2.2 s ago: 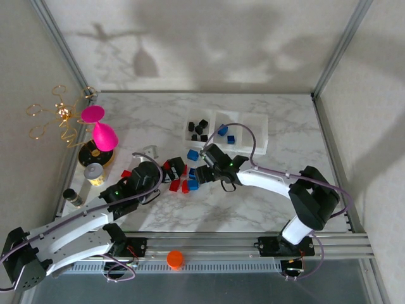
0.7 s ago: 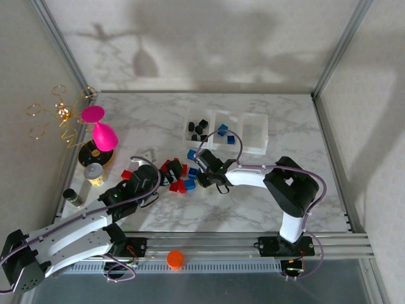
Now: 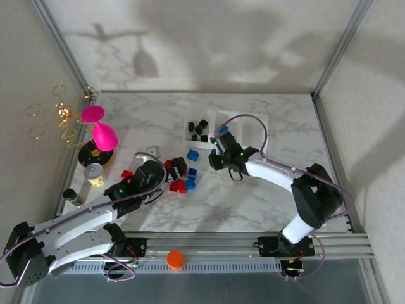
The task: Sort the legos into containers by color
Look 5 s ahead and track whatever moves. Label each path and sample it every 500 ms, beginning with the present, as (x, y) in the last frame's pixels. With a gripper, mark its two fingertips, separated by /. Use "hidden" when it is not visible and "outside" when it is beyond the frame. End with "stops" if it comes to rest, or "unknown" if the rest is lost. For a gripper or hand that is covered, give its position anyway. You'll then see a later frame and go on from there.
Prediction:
blue lego brick: (214, 154) hidden hidden hidden (232, 123) (232, 123) (232, 123) (232, 123) hidden hidden hidden
blue lego brick: (192, 174) (192, 174) (192, 174) (192, 174) (192, 174) hidden hidden hidden hidden hidden (220, 138)
robot's left gripper: (161, 165)/(181, 159) (170, 154)/(190, 150) (172, 152)/(193, 148) (169, 149)/(189, 145) (160, 159)/(179, 154) (155, 165)/(174, 157) (154, 165)/(173, 158) (155, 165)/(174, 158) (163, 159)/(183, 153) (172, 153)/(192, 148) (171, 153)/(191, 147)
robot's right gripper: (213, 160)/(217, 159) (222, 126)/(226, 126) (223, 124)/(232, 124) (215, 124)/(228, 124) (198, 163)/(212, 159) (186, 173)/(202, 169) (188, 171)/(200, 169) (196, 169)/(202, 168) (214, 136)/(220, 136) (219, 130)/(226, 130) (217, 128)/(228, 128)

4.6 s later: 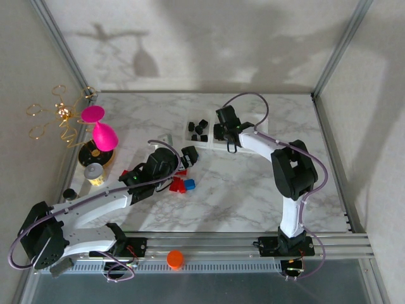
blue lego brick: (193, 155) (193, 155) (193, 155) hidden hidden hidden hidden hidden (223, 123) (222, 123) hidden
robot's left gripper: (172, 153)/(192, 148) (171, 152)/(191, 147) (164, 156)/(183, 150) (154, 160)/(174, 153) (149, 162)/(169, 154) (149, 162)/(169, 154) (152, 159)/(172, 151) (166, 151)/(186, 145) (169, 148)/(189, 142) (170, 147)/(190, 142) (163, 151)/(182, 145)
robot's right gripper: (218, 131)/(225, 131) (216, 124)/(228, 124) (197, 147)/(212, 144) (188, 158)/(204, 157) (186, 153)/(201, 154) (193, 155)/(203, 156) (196, 146)/(206, 146) (222, 120)/(231, 121) (220, 114)/(231, 114) (220, 109)/(233, 110) (203, 141)/(219, 139)

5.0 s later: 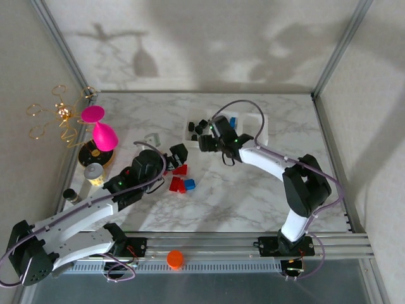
robot's left gripper: (163, 152)/(182, 145) (152, 165)/(171, 157) (151, 166)/(169, 157) (150, 166)/(168, 157) (149, 166)/(168, 157) (149, 166)/(168, 157) (149, 166)/(168, 157) (150, 166)/(169, 158) (156, 158)/(176, 150) (168, 149)/(188, 142) (168, 148)/(187, 141)
robot's right gripper: (203, 142)/(219, 140) (187, 178)/(203, 172) (185, 186)/(201, 180) (180, 186)/(197, 179) (184, 182)/(202, 176) (184, 186)/(201, 179) (181, 186)/(197, 179) (185, 185)/(194, 181) (201, 160)/(210, 158) (220, 126)/(229, 126) (220, 118)/(233, 117)

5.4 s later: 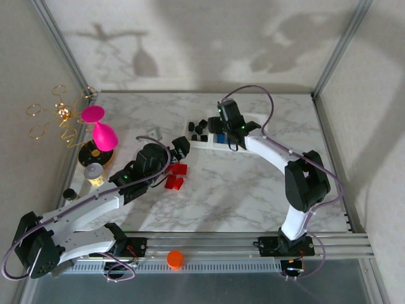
red lego brick: (178, 184) (178, 184) (178, 184) hidden hidden hidden hidden hidden hidden (248, 128) (248, 128)
robot's left gripper: (165, 146)/(184, 138) (150, 157)/(169, 148) (141, 164)/(160, 154) (142, 165)/(160, 155) (144, 165)/(163, 155) (144, 165)/(163, 155) (155, 159)/(175, 150) (168, 151)/(188, 145) (168, 150)/(188, 144) (151, 156)/(171, 149) (134, 165)/(153, 155)
robot's right gripper: (213, 123)/(228, 122) (187, 157)/(203, 153) (173, 179)/(190, 175) (177, 181)/(191, 178) (186, 183)/(196, 180) (187, 182)/(192, 181) (214, 152)/(219, 152) (249, 127)/(254, 128) (243, 121)/(254, 123) (201, 153)/(216, 151) (171, 181)/(188, 176)

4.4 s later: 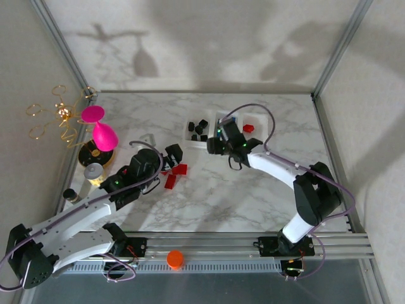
red lego brick: (170, 182) (170, 182) (170, 182) hidden hidden hidden hidden hidden hidden (256, 136) (256, 136)
robot's left gripper: (156, 153)/(176, 146) (137, 163)/(157, 153) (129, 167)/(149, 156) (131, 167)/(151, 156) (132, 166)/(152, 155) (135, 165)/(155, 154) (148, 160)/(167, 151) (172, 150)/(191, 144) (175, 146)/(195, 141) (167, 145)/(186, 140) (147, 159)/(166, 151)
robot's right gripper: (211, 144)/(225, 143) (176, 178)/(192, 174) (162, 180)/(180, 174) (176, 185)/(189, 180) (178, 182)/(188, 178) (182, 183)/(187, 180) (206, 163)/(212, 162) (253, 134)/(259, 135) (250, 124)/(261, 126) (224, 134)/(239, 134) (188, 161)/(205, 158)

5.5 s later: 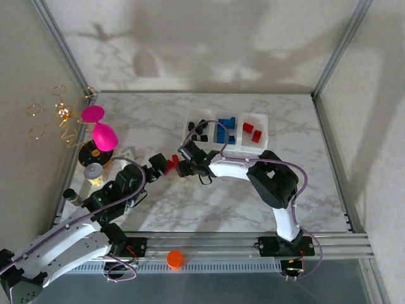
blue lego brick: (227, 123) (227, 123) (227, 123) (227, 123) (227, 123) (228, 125) (232, 131) stops
robot's left gripper: (141, 165)/(160, 155) (140, 165)/(160, 156) (143, 165)/(162, 156) (157, 160)/(176, 152) (179, 155)/(198, 150) (178, 154)/(198, 149) (173, 150)/(193, 145) (155, 160)/(174, 152) (145, 165)/(163, 156) stops
robot's right gripper: (182, 169)/(195, 165) (183, 167)/(191, 164) (189, 170)/(195, 168) (219, 153)/(225, 153) (249, 132)/(255, 133) (247, 127)/(255, 128) (243, 121)/(256, 123) (201, 149)/(216, 147) (177, 154)/(191, 151) (170, 154)/(182, 151) (174, 157)/(182, 155)

